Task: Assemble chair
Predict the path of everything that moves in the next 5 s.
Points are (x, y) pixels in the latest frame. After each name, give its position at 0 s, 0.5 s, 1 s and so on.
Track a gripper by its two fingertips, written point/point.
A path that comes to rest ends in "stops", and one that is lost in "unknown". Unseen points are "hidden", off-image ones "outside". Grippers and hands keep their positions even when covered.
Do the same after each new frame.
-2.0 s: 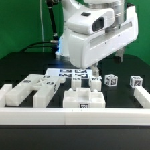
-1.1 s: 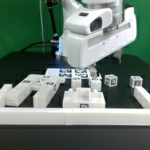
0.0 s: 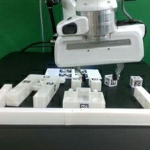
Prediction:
white chair seat: (84, 99) (84, 99) (84, 99) (82, 99) (81, 99) (94, 100) (110, 101) (119, 102) (120, 103) (122, 104) (122, 104)
gripper: (86, 82)/(112, 80) (85, 95)/(111, 94) (85, 99)/(111, 98) (95, 100)/(103, 100) (98, 100)/(100, 100) (106, 100)/(107, 100) (124, 102)/(125, 102) (137, 102)/(138, 102) (139, 102)/(140, 101) (128, 102)/(140, 101) (114, 89)/(139, 87)

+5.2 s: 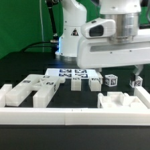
white chair leg: (95, 83) (95, 83) (95, 83) (95, 83) (95, 83) (95, 83) (95, 83) (96, 83) (99, 76) (103, 70) (109, 73)
gripper: (105, 83)/(130, 80) (87, 75)/(111, 74) (86, 78)/(109, 77) (87, 80)/(109, 80) (87, 80)/(109, 80) (86, 83)/(107, 82) (89, 85)/(104, 85) (92, 85)/(101, 85) (95, 74)/(104, 73) (97, 73)/(107, 73) (105, 70)/(117, 69)

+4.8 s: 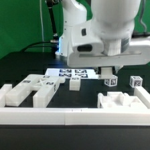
white chair leg: (106, 72) (112, 74) (121, 74) (131, 73) (135, 78) (140, 84) (142, 88) (142, 90) stops
gripper: (101, 73)/(112, 72) (109, 67)/(121, 66) (117, 65)/(130, 64) (125, 63)/(138, 62) (131, 69)/(144, 68) (138, 75)/outside (137, 79)/(149, 78) (138, 81)/outside (136, 81)/(148, 80) (136, 81)/(149, 80) (128, 81)/outside

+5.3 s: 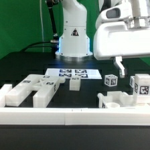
white chair seat: (123, 103) (123, 103) (123, 103) (124, 103) (124, 103) (126, 103) (127, 102) stops
gripper: (128, 77)/outside (127, 77)/outside (128, 81)/outside (135, 82)/outside (138, 81)/outside (138, 81)/outside (139, 81)/outside (142, 81)/outside (138, 80)/outside (136, 80)/outside (136, 82)/outside

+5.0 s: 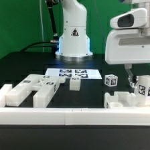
gripper: (136, 82)/outside (135, 85)/outside (141, 84)/outside (140, 84)/outside (140, 83)/outside (141, 83)/outside (135, 82)/outside (134, 83)/outside (134, 85)/outside (140, 85)/outside (140, 84)/outside

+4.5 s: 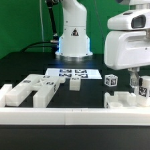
gripper: (140, 85)/outside (140, 84)/outside (140, 84)/outside (141, 83)/outside (134, 82)/outside (133, 84)/outside (135, 85)/outside (138, 86)/outside (141, 85)/outside (140, 84)/outside (142, 84)/outside

